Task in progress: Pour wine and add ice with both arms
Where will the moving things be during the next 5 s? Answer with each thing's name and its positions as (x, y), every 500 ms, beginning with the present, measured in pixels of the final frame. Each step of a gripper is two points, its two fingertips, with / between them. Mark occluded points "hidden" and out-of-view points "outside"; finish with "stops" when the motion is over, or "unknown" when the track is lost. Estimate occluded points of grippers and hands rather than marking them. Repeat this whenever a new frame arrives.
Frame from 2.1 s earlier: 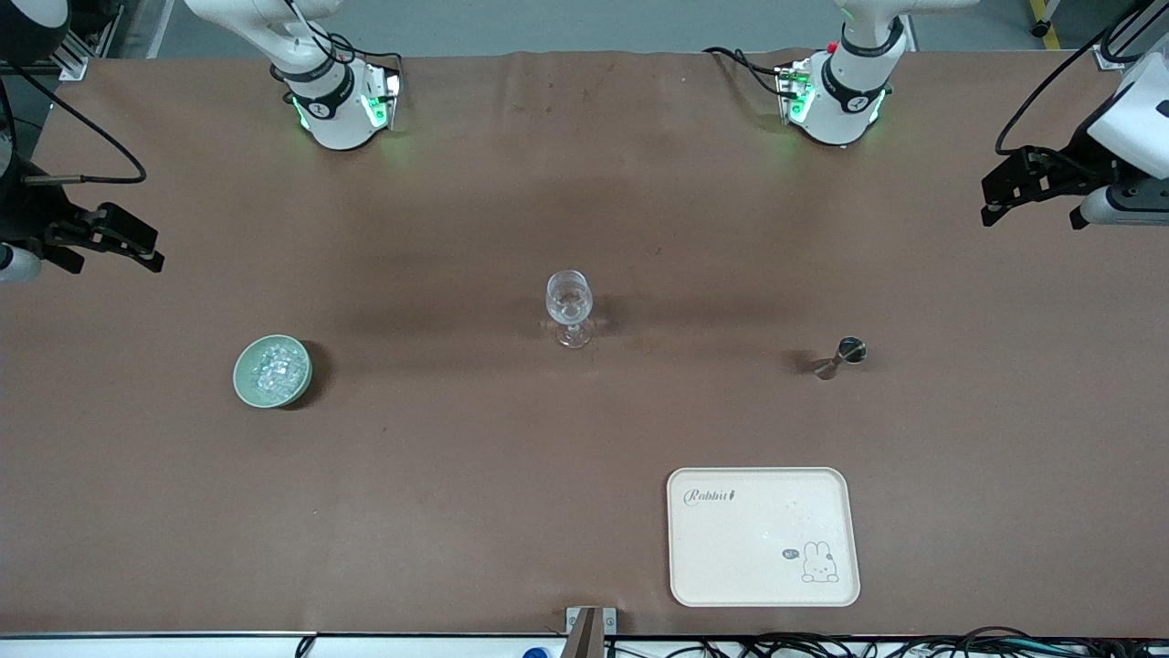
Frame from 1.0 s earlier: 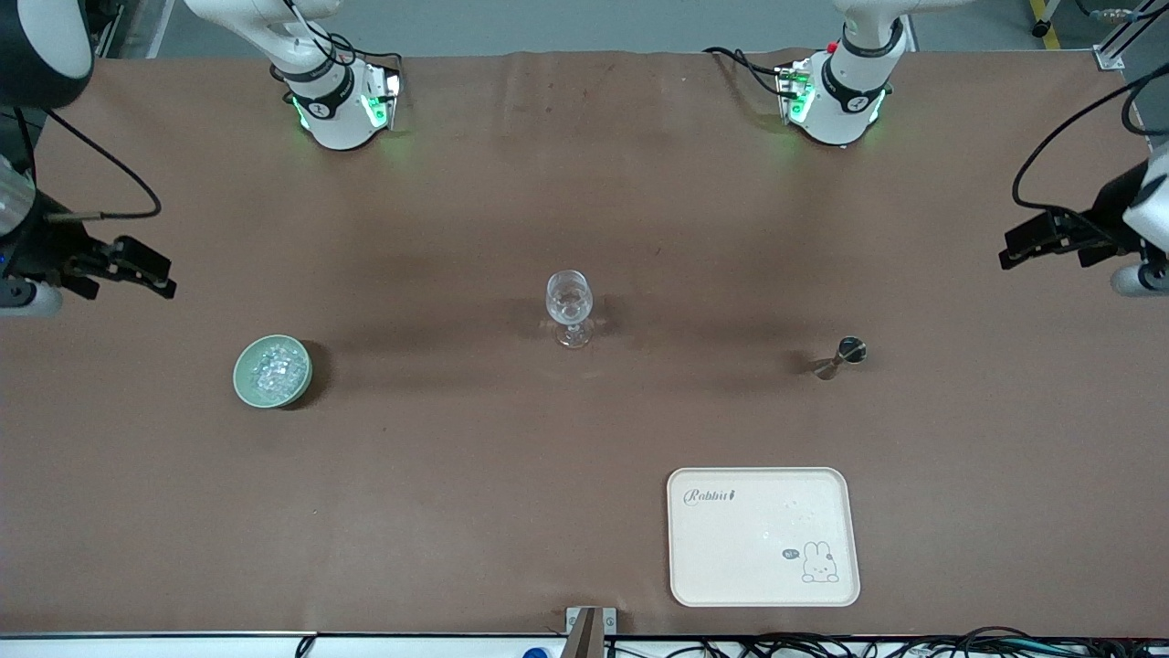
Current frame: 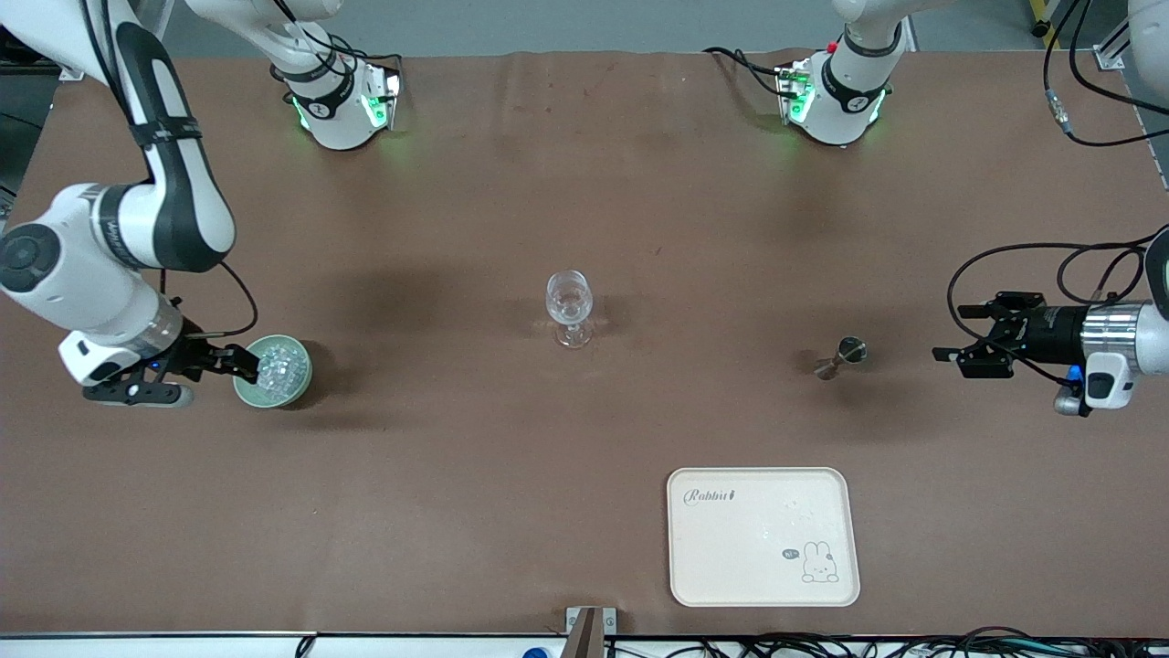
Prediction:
metal jigger: (840, 358) (840, 358) (840, 358) (840, 358) (840, 358) (840, 358) (839, 358) (837, 360) (811, 365) (763, 367) (710, 362)
clear ice cube: (272, 369) (272, 369) (272, 369) (272, 369) (271, 369) (256, 362) (185, 326) (127, 281) (116, 247) stops
robot's left gripper: (934, 353)/(956, 314) (899, 366)/(909, 323) (873, 375)/(876, 331) (853, 378)/(853, 336) (841, 378)/(842, 338) (830, 375)/(831, 341) (827, 369)/(827, 346) (824, 366)/(824, 355) (801, 375)/(802, 364) (750, 374)/(752, 362) (698, 373)/(699, 361)
robot's right gripper: (199, 376)/(251, 378) (230, 362)/(271, 365) (247, 364)/(281, 366) (256, 365)/(281, 366) (263, 367)/(276, 368) (249, 368)/(262, 368) (175, 348)/(190, 349) (112, 267)/(129, 268) (108, 243)/(126, 243) stops

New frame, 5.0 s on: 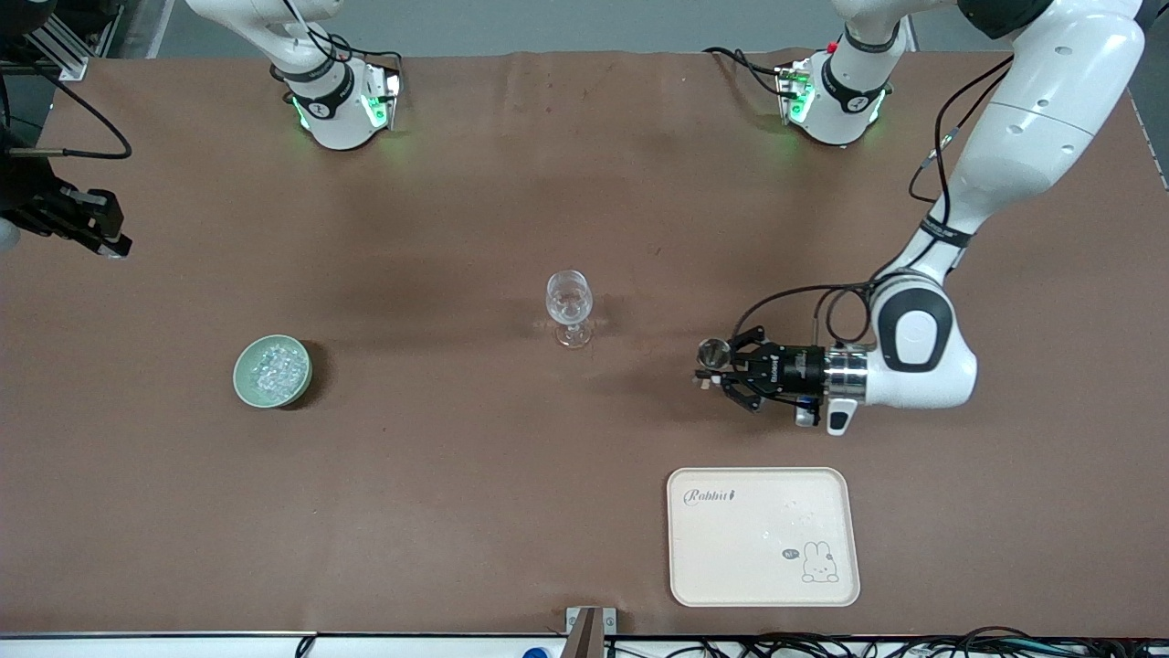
metal jigger: (709, 362) (650, 340) (621, 318) (600, 300) (598, 293) (595, 287) (591, 284) (587, 281) (583, 278) (582, 279) (583, 294)
robot's left gripper: (697, 373)/(698, 361) (639, 354)/(640, 341) (611, 330)/(611, 318) (600, 316)/(601, 304) (597, 309)/(598, 297) (600, 306)/(601, 294) (593, 301)/(595, 289) (597, 302)/(599, 291) (593, 298)/(595, 287) (595, 296)/(597, 285) (592, 311)/(594, 300)

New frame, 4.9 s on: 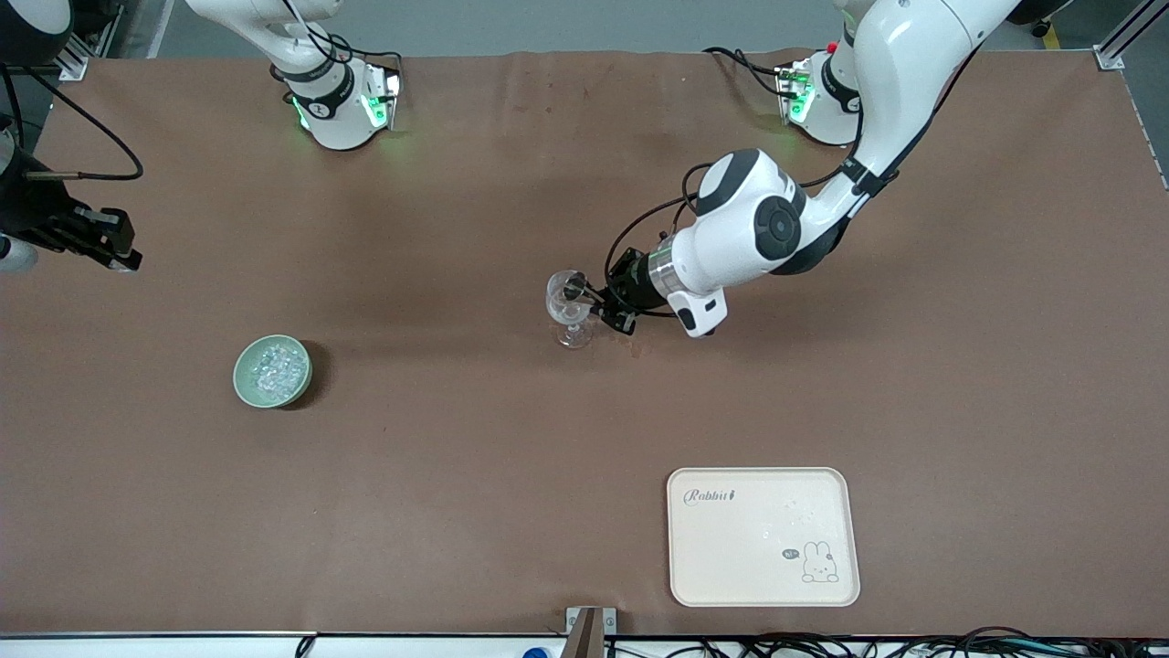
metal jigger: (581, 292) (594, 309) (661, 364) (734, 422) (806, 481) (811, 493) (807, 496) stops
clear ice cube: (130, 269) (135, 274) (268, 281) (416, 289) (564, 297) (574, 300) stops
robot's left gripper: (593, 309)/(595, 298) (602, 326)/(603, 313) (665, 362)/(665, 348) (748, 445)/(745, 431) (804, 501)/(798, 488) (800, 510)/(795, 497) (796, 511)/(791, 498) (793, 512)/(788, 500) (801, 522)/(786, 488) (835, 522)/(818, 469) (899, 485)/(902, 435)
robot's right gripper: (118, 262)/(136, 263) (121, 266)/(139, 266) (235, 300)/(252, 302) (398, 306)/(414, 310) (533, 295)/(548, 298) (562, 285)/(577, 288) (562, 281)/(577, 284) (555, 280)/(583, 285) (502, 294)/(555, 308) (318, 309)/(380, 325) (162, 298)/(223, 315)

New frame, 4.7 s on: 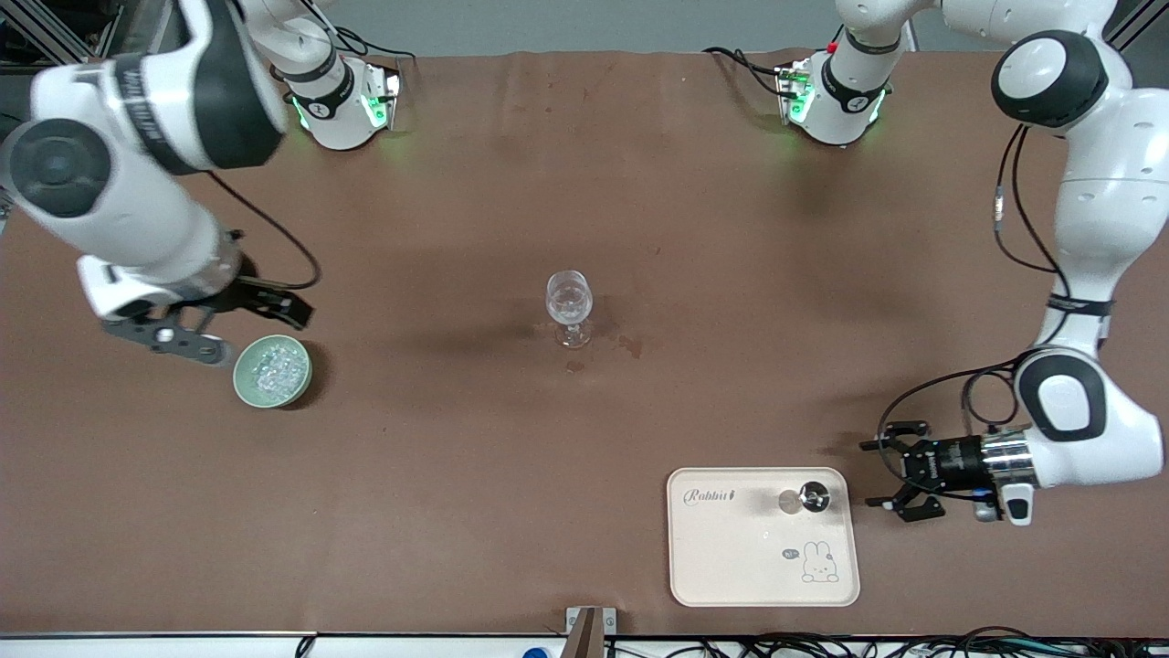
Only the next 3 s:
robot's left gripper: (867, 503)/(861, 451) (925, 474)/(938, 426) (932, 425)/(992, 402) (950, 370)/(1034, 367) (925, 261)/(1008, 256) (943, 203)/(1023, 201) (970, 204)/(1050, 198)
robot's right gripper: (239, 304)/(300, 323) (110, 291)/(173, 306) (54, 254)/(123, 263) (2, 239)/(83, 244) (6, 243)/(90, 243) (11, 247)/(94, 247) (25, 250)/(105, 249)

